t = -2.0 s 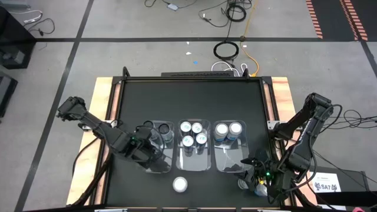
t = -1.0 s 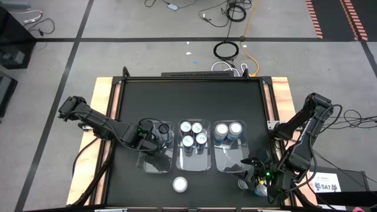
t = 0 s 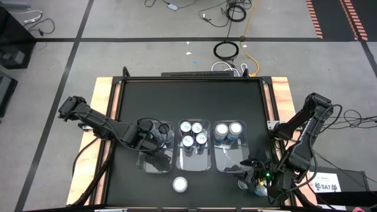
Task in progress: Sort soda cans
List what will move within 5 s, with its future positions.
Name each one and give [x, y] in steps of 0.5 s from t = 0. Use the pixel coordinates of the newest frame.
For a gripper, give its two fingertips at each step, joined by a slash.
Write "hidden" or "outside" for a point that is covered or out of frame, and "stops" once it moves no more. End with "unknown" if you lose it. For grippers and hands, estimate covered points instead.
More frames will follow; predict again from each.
robot's left gripper: [141, 137]/[153, 142] [139, 137]/[152, 143] [143, 139]/[156, 146] [141, 147]/[151, 158] [134, 166]/[139, 183] [143, 165]/[146, 183] [145, 163]/[148, 181] [146, 164]/[148, 182] stops
robot's right gripper: [234, 175]/[240, 163] [234, 176]/[240, 165] [233, 178]/[239, 167] [229, 176]/[234, 166] [198, 186]/[199, 168] [180, 192]/[186, 175] [180, 184]/[191, 173] [183, 190]/[195, 182] [175, 189]/[187, 181] [172, 188]/[184, 180] [172, 186]/[183, 179]

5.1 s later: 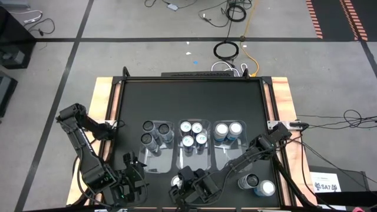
blue and white can: [178, 183] [179, 185] [179, 184] [178, 180] [205, 164] [226, 152] [225, 150] [223, 149] stops
robot's left gripper: [147, 166]/[149, 184] [147, 167]/[149, 185] [147, 167]/[149, 185] [147, 167]/[149, 185] [148, 167]/[150, 185] [150, 168]/[153, 186] [152, 170]/[155, 188] stops
robot's right gripper: [172, 187]/[183, 180] [173, 188]/[184, 181] [173, 189]/[183, 181] [173, 185]/[183, 175] [204, 162]/[216, 155] [225, 150]/[237, 144] [224, 147]/[235, 142] [219, 149]/[228, 144] [218, 150]/[228, 144] [218, 152]/[229, 145] [219, 154]/[231, 146]

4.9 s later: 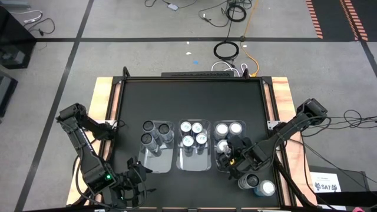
silver can with black top: [248, 182] [248, 182] [248, 182] [248, 182] [248, 182] [248, 182] [245, 184] [236, 188] [206, 187] [185, 184] [182, 183]
robot's right gripper: [218, 154]/[230, 146] [223, 152]/[235, 143] [232, 165]/[244, 154] [256, 177]/[269, 167] [250, 183]/[262, 173] [247, 188]/[259, 177] [245, 187]/[254, 178] [237, 193]/[243, 186] [208, 190]/[212, 182] [183, 188]/[186, 177] [181, 191]/[183, 179]

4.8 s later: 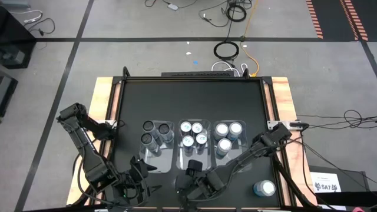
robot's left gripper: [157, 169]/[162, 187] [157, 169]/[162, 187] [157, 169]/[162, 187] [158, 171]/[162, 188] [165, 169]/[170, 186] [176, 175]/[178, 195] [182, 177]/[184, 195] [184, 174]/[186, 191] [181, 177]/[185, 194] stops
robot's right gripper: [181, 189]/[183, 177] [181, 191]/[184, 178] [180, 191]/[183, 177] [183, 194]/[188, 176] [208, 189]/[216, 171] [226, 196]/[233, 177] [239, 186]/[247, 171] [239, 187]/[247, 171] [239, 187]/[247, 171] [238, 189]/[246, 173] [238, 191]/[245, 175]

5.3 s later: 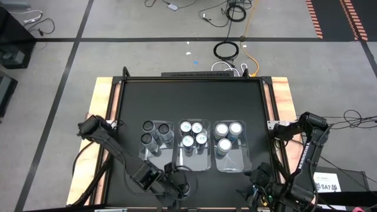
silver can with black top: [182, 188] [169, 170] [160, 155] [164, 152] [165, 149] [165, 147] [164, 145] stops
robot's left gripper: [185, 182]/[186, 196] [172, 152]/[177, 165] [157, 139]/[165, 148] [160, 141]/[168, 149] [162, 143]/[170, 150] [162, 141]/[170, 148] [160, 138]/[171, 147] [163, 141]/[174, 151] [157, 134]/[167, 145] [154, 145]/[163, 157] [161, 168]/[166, 183]
robot's right gripper: [236, 190]/[244, 174] [234, 186]/[241, 171] [231, 184]/[239, 169] [230, 184]/[238, 169] [230, 185]/[238, 169] [229, 186]/[238, 170] [229, 186]/[237, 171] [229, 186]/[237, 171] [228, 189]/[236, 174] [238, 196]/[248, 183] [257, 190]/[271, 180]

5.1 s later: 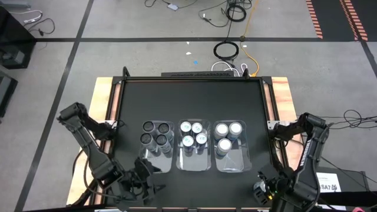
blue and white can: [265, 188] [265, 188] [265, 188] [265, 188] [265, 188] [259, 180] [247, 163] [240, 151] [236, 147] hidden hidden
robot's left gripper: [161, 170]/[166, 186] [164, 178]/[169, 194] [167, 177]/[171, 192] stops
robot's right gripper: [259, 190]/[274, 180] [261, 189]/[275, 180] [259, 190]/[272, 182] [263, 192]/[276, 185] [265, 194]/[277, 188] [264, 195]/[273, 188] [253, 172]/[262, 164] [246, 159]/[254, 150] [239, 152]/[247, 145] [235, 150]/[246, 142] [234, 150]/[245, 142]

